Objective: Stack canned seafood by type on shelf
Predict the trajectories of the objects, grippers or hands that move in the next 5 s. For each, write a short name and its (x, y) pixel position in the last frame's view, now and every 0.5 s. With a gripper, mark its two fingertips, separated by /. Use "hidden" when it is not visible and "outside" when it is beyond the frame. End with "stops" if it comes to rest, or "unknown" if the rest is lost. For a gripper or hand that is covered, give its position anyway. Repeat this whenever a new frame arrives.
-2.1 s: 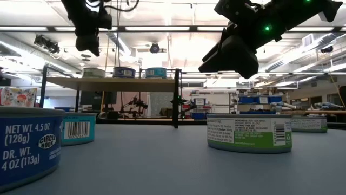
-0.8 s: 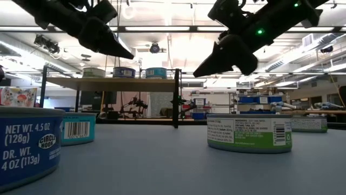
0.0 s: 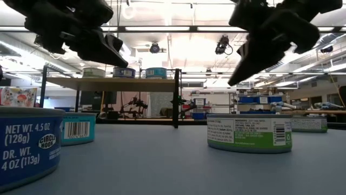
dark blue tuna can: hidden hidden hidden hidden hidden hidden hidden (328, 129) (290, 127) (240, 124) (199, 122)
robot's left gripper: (125, 64)/(125, 64) (115, 58)/(115, 57) (109, 56)/(109, 56) (88, 45)/(87, 45) (101, 76)/(100, 76) (108, 85)/(107, 85) (107, 85)/(107, 85) (107, 85)/(107, 85) (111, 82)/(110, 82) (119, 79)/(119, 79) (129, 72)/(129, 72)
robot's right gripper: (231, 84)/(231, 84) (270, 94)/(269, 94) (326, 80)/(321, 82) outside/(341, 84) outside outside outside (329, 121)/(328, 121) (286, 119)/(286, 119) (240, 105)/(240, 105) (203, 110)/(203, 110)

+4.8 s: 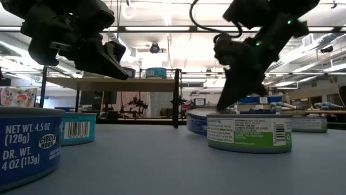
dark blue tuna can: (209, 122) (183, 122) (184, 124) (184, 126) (184, 126) (177, 123) (184, 107) (188, 74) (194, 63) (192, 58) (178, 40)
robot's left gripper: (125, 77)/(125, 77) (132, 67)/(132, 67) (151, 72)/(151, 72) (161, 105)/(156, 108) (168, 118)/(164, 123) (168, 119)/(168, 120) (183, 100)/(183, 100) (185, 59)/(185, 59) (192, 47)/(192, 47) (190, 47)/(190, 48) (155, 37)/(154, 38)
robot's right gripper: (219, 108)/(219, 108) (191, 108)/(191, 108) (187, 104)/(189, 106) (188, 96)/(192, 101) (193, 92)/(195, 95) (194, 91)/(196, 93) (209, 87)/(204, 76) (207, 79)/(203, 60) (201, 71)/(198, 54) (199, 65)/(198, 55) (185, 49)/(186, 40)

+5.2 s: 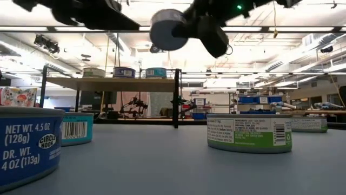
dark blue tuna can: (169, 30) (140, 27) (116, 37) (114, 55) (117, 61) (120, 64) (122, 68) (123, 71) (124, 73) (124, 73) (119, 73)
robot's left gripper: (139, 27)/(138, 27) (110, 10)/(110, 10) outside outside (94, 7)/(94, 7) (94, 8)/(94, 8) stops
robot's right gripper: (173, 35)/(175, 26) (148, 23)/(149, 15) (119, 37)/(121, 29) (118, 59)/(119, 52) (120, 64)/(121, 57) (122, 67)/(124, 60) (123, 69)/(127, 60) (114, 64)/(119, 57) (120, 48)/(124, 45) (140, 68)/(141, 68) (131, 77)/(131, 77)

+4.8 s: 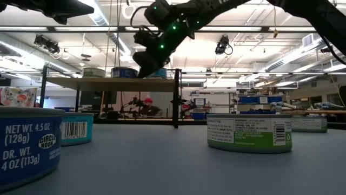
dark blue tuna can: (124, 73) (111, 73) (111, 73) (111, 73) (112, 73) (115, 73) stops
robot's left gripper: (94, 10)/(94, 10) (94, 10)/(94, 10) (92, 26)/(92, 26) (99, 50)/(99, 50) (96, 67)/(96, 67) (103, 77)/(103, 77) (99, 61)/(99, 61) (113, 64)/(113, 64) (115, 72)/(115, 72) (115, 72)/(115, 72) (116, 66)/(116, 66)
robot's right gripper: (137, 77)/(137, 77) (129, 76)/(129, 76) (132, 64)/(132, 64) (127, 65)/(127, 65) (148, 51)/(148, 51) (156, 51)/(156, 51) (155, 51)/(155, 51) (155, 50)/(155, 50) (155, 51)/(155, 50) (154, 49)/(154, 49) (155, 54)/(155, 54)

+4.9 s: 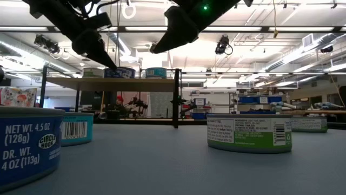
teal seafood can: (63, 129) (63, 129) (63, 129) (63, 129) (84, 128) (111, 126) (137, 125) (139, 125) (140, 125) (143, 122) (153, 101)
robot's left gripper: (116, 68)/(116, 68) (104, 57)/(104, 57) (76, 102)/(68, 98) (69, 123)/(58, 117) (79, 118)/(75, 116) (126, 99)/(126, 99) (151, 104)/(151, 104) (129, 106)/(117, 107) (126, 118)/(115, 123) (123, 120)/(123, 120) (146, 95)/(146, 95)
robot's right gripper: (155, 51)/(155, 51) (172, 75)/(172, 75) (188, 98)/(188, 98) (186, 96)/(186, 96) (186, 96)/(186, 96) (189, 98)/(189, 98) (193, 98)/(192, 98) (193, 98)/(192, 98) (192, 97)/(192, 97) (192, 98)/(192, 98) (185, 87)/(181, 80)

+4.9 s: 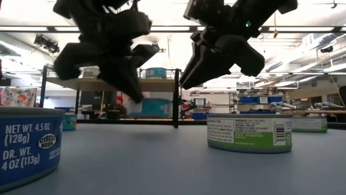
teal seafood can: (149, 108) (167, 73) (176, 53) (177, 48) (174, 42) (168, 31) (165, 30) (157, 37) (155, 57) (156, 67) (154, 70)
robot's left gripper: (140, 101)/(140, 101) (164, 60)/(164, 60) (174, 36)/(174, 36) (171, 37)/(169, 38) (167, 29)/(163, 38) (164, 29)/(158, 41) (162, 28)/(158, 36) (154, 37)/(153, 44) (152, 56)/(152, 61) (153, 67)/(152, 72) (151, 71)/(150, 78)
robot's right gripper: (185, 88)/(182, 84) (191, 78)/(184, 59) (181, 53)/(178, 35) (178, 47)/(177, 37) (173, 38)/(174, 28) (165, 24)/(168, 16) (167, 27)/(171, 17) (177, 26)/(182, 11) stops

